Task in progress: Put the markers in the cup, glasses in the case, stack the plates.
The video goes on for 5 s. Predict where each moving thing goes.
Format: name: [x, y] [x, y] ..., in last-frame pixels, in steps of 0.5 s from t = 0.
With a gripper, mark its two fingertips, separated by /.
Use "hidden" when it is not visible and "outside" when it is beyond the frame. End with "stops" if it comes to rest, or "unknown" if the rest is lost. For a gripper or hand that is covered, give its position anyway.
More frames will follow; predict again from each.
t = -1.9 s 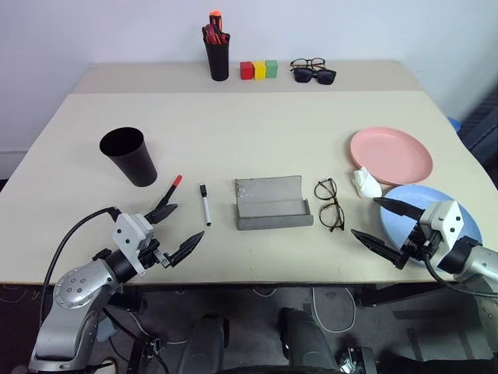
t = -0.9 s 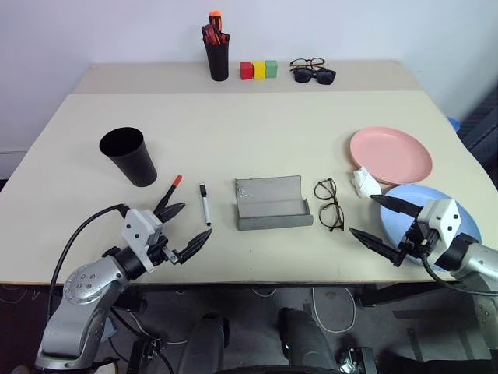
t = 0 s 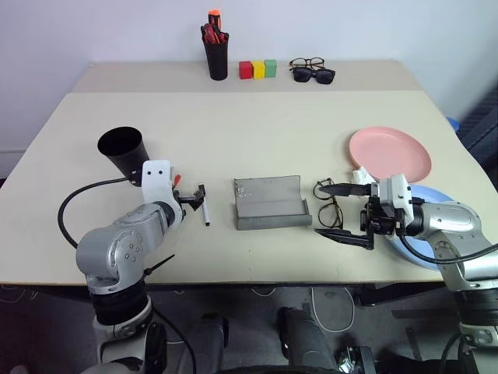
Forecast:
white marker with black cap: [205, 205] [205, 205] [204, 202] [206, 200] [207, 199] [205, 199] [208, 188] [130, 94] [111, 109] hidden hidden
left gripper: [164, 195]/[195, 203] [174, 196]/[198, 198] [185, 198]/[201, 200] [186, 197]/[203, 198] [184, 196]/[206, 197] [194, 196]/[206, 197] [201, 183]/[209, 183] [124, 78]/[132, 78] [104, 90]/[113, 90] [123, 125]/[162, 127] [134, 167]/[169, 171]
right gripper: [318, 189]/[314, 230] [311, 187]/[309, 228] [312, 185]/[308, 226] [312, 181]/[306, 221] [313, 179]/[306, 219] [313, 179]/[305, 218] [315, 175]/[306, 215] [299, 150]/[289, 191] [291, 143]/[281, 185] [293, 143]/[282, 184] [294, 151]/[283, 191]

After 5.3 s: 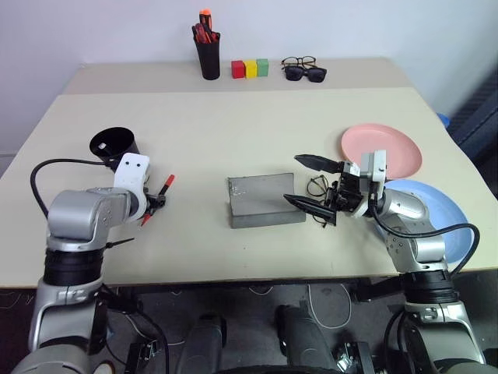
white marker with black cap: [114, 158] [114, 158] hidden hidden hidden hidden [124, 154] stops
black marker with red cap: [158, 200] [155, 157] [127, 93] [103, 97] [116, 108] [125, 138] [122, 143] stops
gray glasses case: [265, 202] [266, 201] [270, 201] [271, 201] [271, 201] [271, 201] [269, 201] [273, 202] [275, 204] [268, 208] [266, 209]
left gripper: [138, 195]/[164, 198] [149, 156]/[158, 158] [122, 96]/[132, 96] [97, 98]/[108, 98] [107, 105]/[121, 104] [114, 116]/[140, 116] [222, 174]/[233, 185] [251, 205]/[257, 215] [256, 222]/[258, 229] [251, 228]/[253, 235] [249, 230]/[252, 237]
right gripper: [294, 157]/[283, 196] [297, 155]/[284, 193] [297, 149]/[284, 187] [298, 147]/[285, 185] [302, 149]/[287, 185] [303, 147]/[289, 184] [352, 200]/[335, 233] [375, 217]/[354, 247] [383, 216]/[359, 246] [365, 202]/[343, 230] [351, 197]/[332, 222]

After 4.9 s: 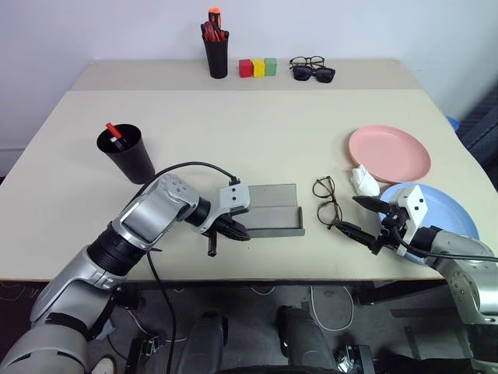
gray glasses case: [265, 210] [269, 205] [267, 201] [256, 209] [254, 210] stops
thin tortoiseshell eyeglasses: [328, 202] [328, 202] [328, 202] [328, 202] [328, 202] [328, 202] [328, 202] [325, 203] [322, 203] [309, 190] [276, 164]
left gripper: [247, 232]/[251, 239] [254, 220]/[258, 233] [256, 208]/[260, 232] [240, 214]/[244, 239] [240, 214]/[243, 238] [250, 221]/[252, 243] [265, 221]/[268, 242] [249, 211]/[253, 235] [226, 201]/[233, 226] [213, 200]/[225, 222] [191, 195]/[205, 216]
right gripper: [352, 197]/[332, 223] [347, 195]/[328, 216] [340, 194]/[323, 212] [337, 197]/[324, 214] [337, 199]/[324, 216] [338, 199]/[323, 216] [338, 199]/[323, 215] [330, 198]/[319, 212] [322, 197]/[316, 206] [310, 188]/[308, 194] [279, 165]/[277, 171]

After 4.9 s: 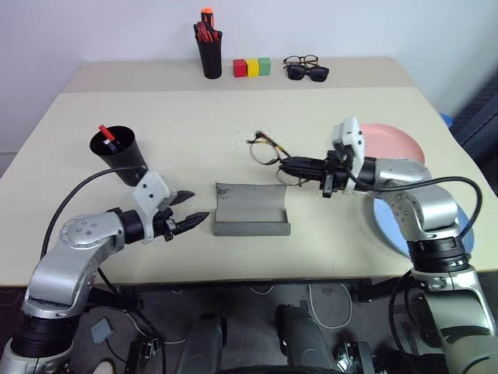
gray glasses case: [251, 210] [251, 210] [251, 210] [251, 210] [251, 210] [254, 210] [262, 210] [266, 210] [270, 210] stops
thin tortoiseshell eyeglasses: [278, 160] [268, 182] [263, 197] [254, 200] [246, 194] [257, 204] [264, 211] [267, 216] [271, 217] stops
left gripper: [195, 193]/[210, 213] [173, 203]/[182, 228] [157, 214]/[158, 245] [165, 226]/[164, 257] [168, 222]/[169, 253] [170, 223]/[172, 253] [173, 224]/[174, 254] [192, 200]/[194, 220] [221, 161]/[223, 164] [244, 151]/[246, 154] [253, 178]/[255, 182]
right gripper: [281, 161]/[279, 167] [271, 181]/[270, 188] [265, 196]/[265, 202] [258, 199]/[256, 206] [249, 195]/[248, 202] [259, 206]/[258, 212] [269, 209]/[267, 218] [308, 206]/[300, 231] [373, 208]/[352, 243] [402, 239]/[374, 272] [400, 237]/[371, 272]

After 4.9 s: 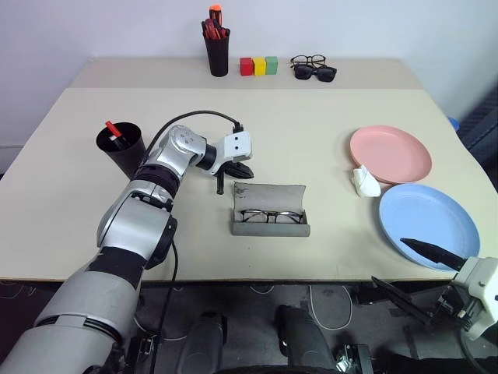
gray glasses case: [270, 210] [272, 224] [273, 230] stops
blue plate: [430, 226] [430, 226] [430, 226] [430, 225] [430, 225] [430, 218] [451, 198] [458, 198] [458, 202] [463, 194] [460, 157]
pink plate: [390, 154] [390, 154] [390, 154] [390, 154] [390, 154] [387, 149] [389, 146] [387, 145] stops
left gripper: [252, 173]/[254, 177] [257, 200]/[258, 205] [262, 209]/[263, 219] [274, 203]/[274, 225] [286, 197]/[285, 231] [289, 194]/[288, 230] [284, 194]/[286, 230] [281, 195]/[284, 231] [278, 196]/[282, 232] [274, 197]/[279, 232] [273, 194]/[280, 229]
right gripper: [400, 239]/[371, 276] [399, 226]/[368, 257] [399, 216]/[368, 241] [394, 220]/[369, 238] [389, 223]/[369, 235] [394, 227]/[386, 233] [421, 180]/[415, 186] [429, 182]/[408, 195] [429, 198]/[402, 213] [426, 199]/[419, 202] [420, 167]/[416, 172]

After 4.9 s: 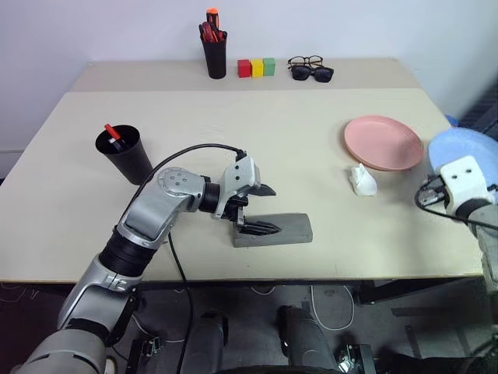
blue plate: [473, 166] [409, 122] [396, 128] [382, 134] [379, 137] stops
crumpled white tissue: [365, 182] [360, 179] [358, 179] [357, 178] [358, 176] [361, 173] [363, 171] [362, 171] [361, 171] [365, 145] [368, 116]
left gripper: [275, 194]/[282, 229] [265, 195]/[274, 228] [262, 197]/[271, 230] [259, 199]/[269, 233] [257, 201]/[268, 234] [254, 200]/[265, 233] [250, 197]/[262, 231] stops
right gripper: [430, 176]/[426, 181] [381, 132]/[375, 136] [383, 149]/[370, 155] [385, 165]/[366, 174] [384, 162]/[363, 171] [385, 137]/[365, 145] [380, 131]/[362, 139] [373, 149]/[361, 155] [367, 166]/[360, 171] [369, 148]/[364, 151] [379, 115]/[369, 120]

